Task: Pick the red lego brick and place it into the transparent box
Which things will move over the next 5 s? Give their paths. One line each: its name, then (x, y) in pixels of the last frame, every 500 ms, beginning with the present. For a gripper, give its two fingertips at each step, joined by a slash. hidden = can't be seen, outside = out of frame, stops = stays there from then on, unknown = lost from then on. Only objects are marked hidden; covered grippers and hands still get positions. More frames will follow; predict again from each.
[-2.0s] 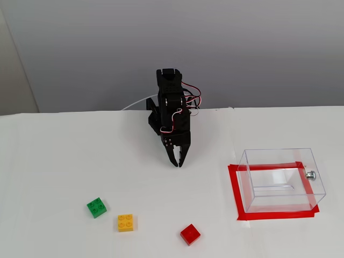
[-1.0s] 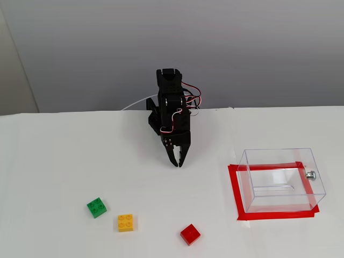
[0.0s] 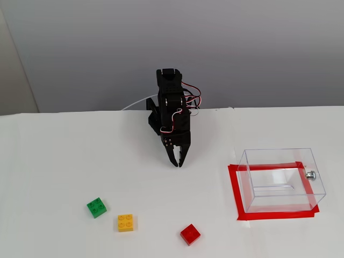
gripper: (178, 177)/(178, 177) (178, 177)/(178, 177) (178, 177)/(178, 177) (178, 177)/(178, 177) (178, 179)/(178, 179) (180, 179)/(180, 179) (184, 195)/(183, 195) (186, 213)/(177, 217) (191, 224)/(172, 233) (197, 227)/(173, 241) (199, 233)/(175, 247)

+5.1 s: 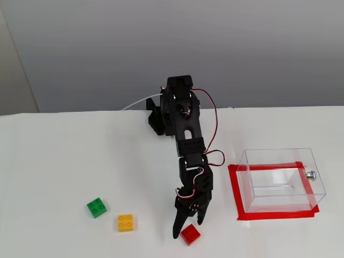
red lego brick: (190, 235) (190, 235) (190, 235) (190, 235) (192, 234) (193, 233) (193, 234) (193, 234) (197, 232) (200, 229) (206, 213)
gripper: (198, 234)/(175, 248) (199, 238)/(175, 251) (200, 241)/(176, 254) (202, 242)/(183, 252) (201, 242)/(186, 250) (200, 241)/(185, 249) (200, 239)/(187, 246) (200, 238)/(182, 247) (200, 238)/(188, 244) (202, 239)/(191, 245) (208, 226)/(195, 231)

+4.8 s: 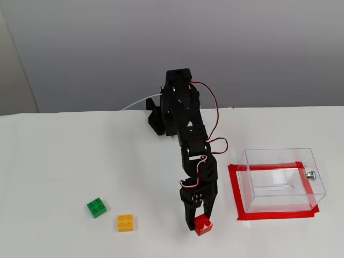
red lego brick: (203, 225) (212, 197) (240, 180) (269, 164) (281, 163) (289, 166) (282, 191) (281, 197) stops
gripper: (206, 234)/(194, 239) (216, 208)/(205, 213) (243, 191)/(234, 198) (274, 171)/(268, 180) (287, 170)/(284, 180) (287, 172)/(285, 181) (287, 171)/(282, 190) (288, 170)/(287, 174) (279, 161)/(279, 161) (245, 146)/(245, 146) (201, 143)/(201, 143)

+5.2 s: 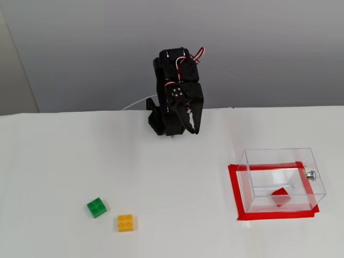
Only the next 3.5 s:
gripper: (196, 150)/(196, 150) (186, 166)/(186, 166) (175, 185)/(175, 185) (175, 186)/(175, 186) (176, 174)/(176, 174) stops

